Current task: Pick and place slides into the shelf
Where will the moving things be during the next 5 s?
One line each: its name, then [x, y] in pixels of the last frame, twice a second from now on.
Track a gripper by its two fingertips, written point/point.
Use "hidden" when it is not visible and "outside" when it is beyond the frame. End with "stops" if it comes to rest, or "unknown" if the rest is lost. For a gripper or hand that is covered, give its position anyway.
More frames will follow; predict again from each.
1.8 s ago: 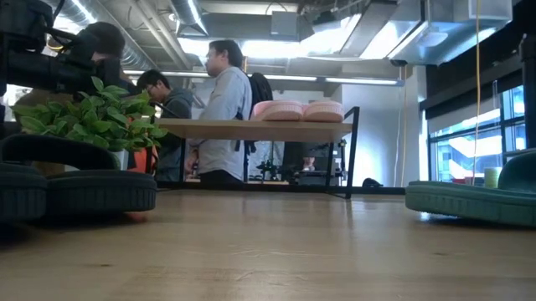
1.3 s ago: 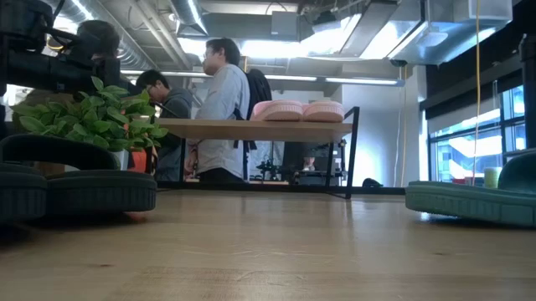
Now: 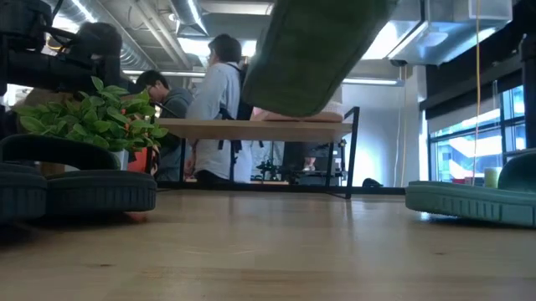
green slide sandal: [318, 42] [324, 94] [335, 157] [332, 184] stops
robot's right gripper: [309, 60]/[310, 60] [317, 99]/[317, 98] [335, 145]/[336, 144] [334, 169]/[334, 168] [329, 173]/[331, 169] [329, 177]/[332, 167] [321, 170]/[326, 157] [324, 167]/[329, 153] [335, 146]/[341, 133] [341, 104]/[344, 98] [333, 115]/[328, 109]

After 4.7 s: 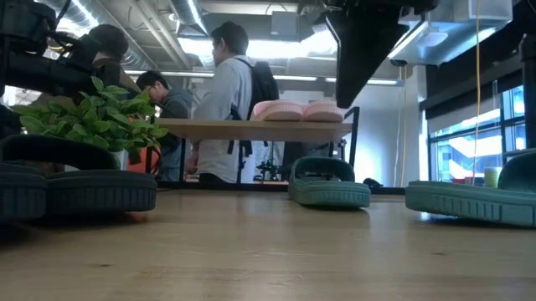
green slide sandal: [328, 185] [328, 185] [328, 185] [328, 185] [328, 185] [328, 185] [328, 185] [324, 184] [321, 183] stops
robot's right gripper: [342, 106]/[340, 101] [344, 147]/[337, 137] [343, 173]/[337, 164] [353, 200]/[346, 189] [349, 200]/[342, 189] [340, 198]/[335, 188] [339, 195]/[337, 191] [334, 190]/[334, 190] [323, 184]/[323, 184] [320, 182]/[320, 182] [324, 180]/[324, 180]

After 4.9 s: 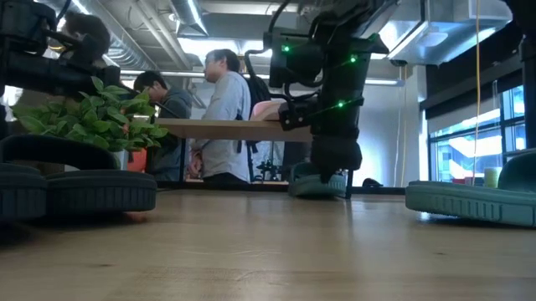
robot's right gripper: [324, 181]/[324, 180] [324, 180]/[324, 180] [323, 181]/[323, 179] [323, 186]/[324, 177] [325, 168]/[327, 159] [365, 154]/[375, 148] [483, 143]/[506, 132] [534, 137]/outside outside outside outside

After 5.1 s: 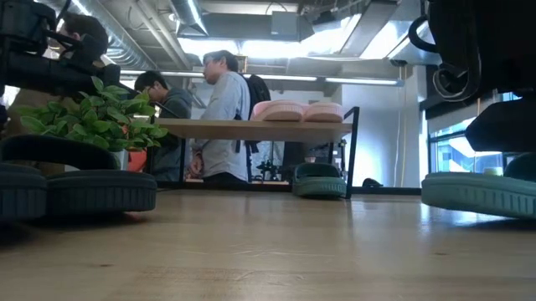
green slide sandal: [500, 191] [471, 112] [339, 67] [292, 87] [259, 125] [260, 156] [261, 166] [264, 174] [265, 178] stops
robot's right gripper: outside outside [363, 82]/[364, 82] [282, 91]/[282, 91] [273, 121]/[273, 121] [274, 142]/[274, 141] [273, 156]/[274, 156] [275, 160]/[276, 157] stops

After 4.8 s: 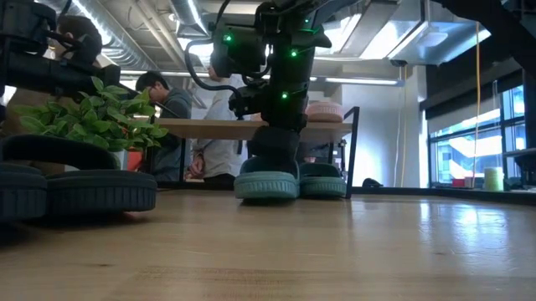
robot's right gripper: [277, 163]/[278, 160] [276, 166]/[279, 159] [274, 166]/[278, 158] [270, 161]/[276, 148] [265, 144]/[276, 128] [270, 139]/[274, 124] [262, 170]/[268, 148] [268, 201]/[271, 182] [270, 201]/[272, 186] [271, 198]/[272, 190] [271, 196]/[271, 192]

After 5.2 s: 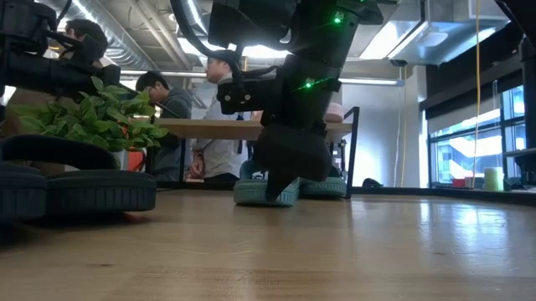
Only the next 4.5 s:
green slide sandal: [266, 183] [267, 182] [269, 181] [275, 180] [275, 179] stops
robot's right gripper: [270, 195]/[271, 191] [273, 191]/[274, 187] [275, 190]/[276, 186] [288, 190]/[290, 187] [286, 189]/[288, 187] [285, 190]/[287, 187] [280, 189]/[285, 185] [275, 184]/[281, 180] [282, 184]/[288, 180] [281, 184]/[288, 180]

